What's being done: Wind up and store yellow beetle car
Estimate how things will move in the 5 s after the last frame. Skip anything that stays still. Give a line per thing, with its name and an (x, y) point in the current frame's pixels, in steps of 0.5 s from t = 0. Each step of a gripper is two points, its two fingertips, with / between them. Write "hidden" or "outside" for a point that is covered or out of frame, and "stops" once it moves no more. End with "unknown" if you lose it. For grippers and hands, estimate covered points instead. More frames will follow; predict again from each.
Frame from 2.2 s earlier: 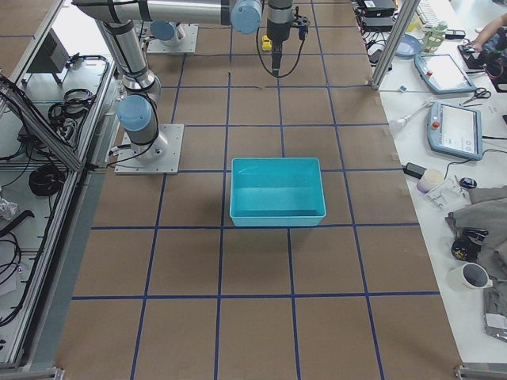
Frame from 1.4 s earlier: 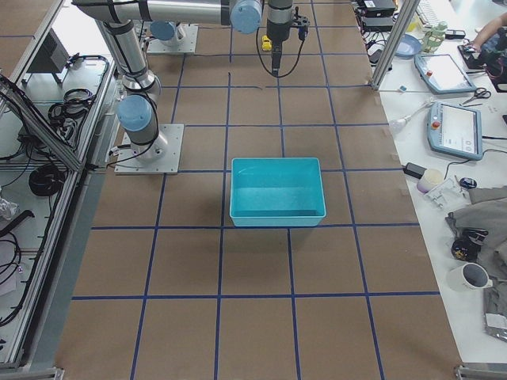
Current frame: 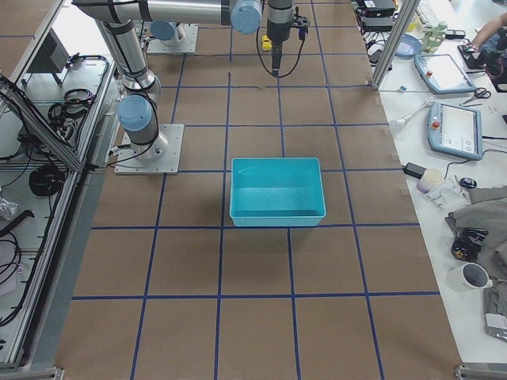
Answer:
robot's left gripper: outside outside outside outside (277, 9)/(266, 17) (281, 25)/(267, 28) (278, 33)/(265, 35) (277, 36)/(264, 37) (275, 38)/(262, 38) stops

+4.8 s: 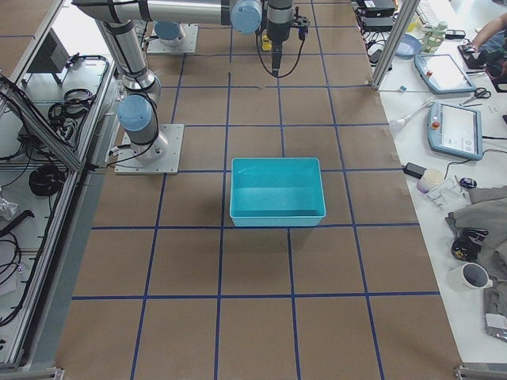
yellow beetle toy car: (267, 44) (267, 44) (267, 44) (267, 44) (267, 41) (266, 37) (265, 32) (265, 28) (265, 27) (265, 28) (266, 36)
robot's left gripper: (274, 41)/(263, 41) (274, 41)/(264, 41) (274, 42)/(264, 42) (272, 43)/(265, 43) (272, 41)/(265, 41) (272, 38)/(265, 38) (271, 34)/(264, 34) (270, 28)/(263, 28) (271, 26)/(262, 27) stops

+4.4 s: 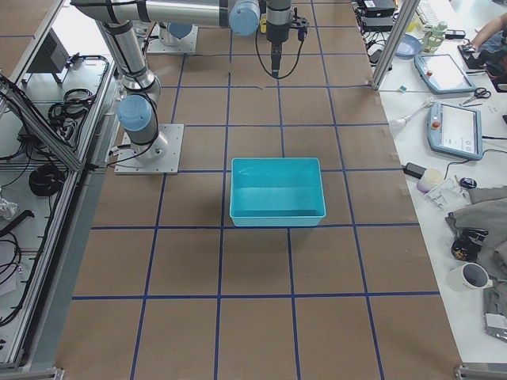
yellow beetle toy car: (265, 27) (266, 35) (267, 43) (271, 73) (276, 108) (281, 143) (283, 153) stops
robot's left gripper: (274, 25)/(260, 26) (274, 24)/(260, 25) (275, 23)/(260, 24) (276, 22)/(261, 24) (282, 15)/(268, 17) (285, 2)/(272, 7) outside outside outside stops
robot's right gripper: (276, 62)/(275, 76) (276, 62)/(275, 77) (276, 62)/(275, 76) (276, 61)/(276, 75) (276, 62)/(276, 76) (275, 67)/(277, 82) (275, 91)/(288, 104) (273, 114)/(293, 123) (277, 134)/(297, 139) (281, 145)/(301, 149) (274, 153)/(294, 159)

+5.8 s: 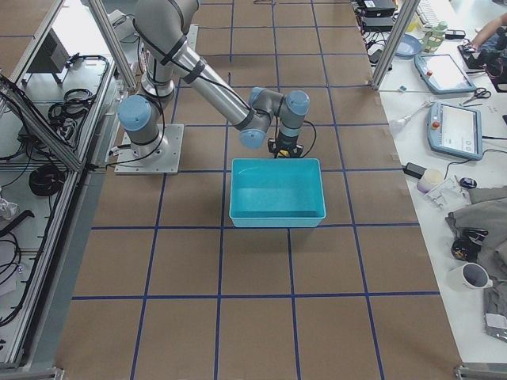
yellow beetle toy car: (283, 153) (291, 142) (299, 131) (284, 168) (274, 190) (271, 195) stops
robot's right gripper: (276, 157)/(287, 159) (287, 136)/(299, 139) (294, 136)/(308, 139) (277, 170)/(290, 174) (267, 188)/(279, 192) (267, 190)/(281, 194) (275, 175)/(298, 183) (278, 137)/(293, 153) (284, 95)/(289, 110) (281, 77)/(279, 92) (278, 61)/(275, 77)

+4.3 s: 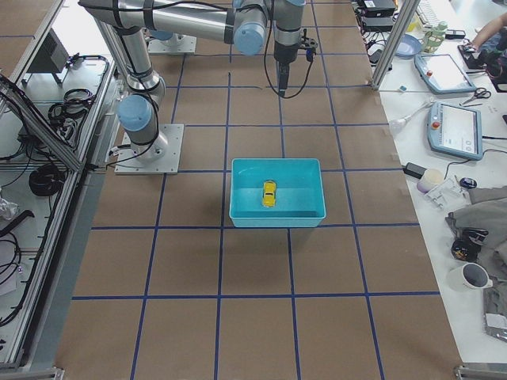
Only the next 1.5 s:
robot's right gripper: (282, 82)/(282, 97) (280, 66)/(276, 82) (278, 60)/(275, 76) (277, 61)/(274, 76)

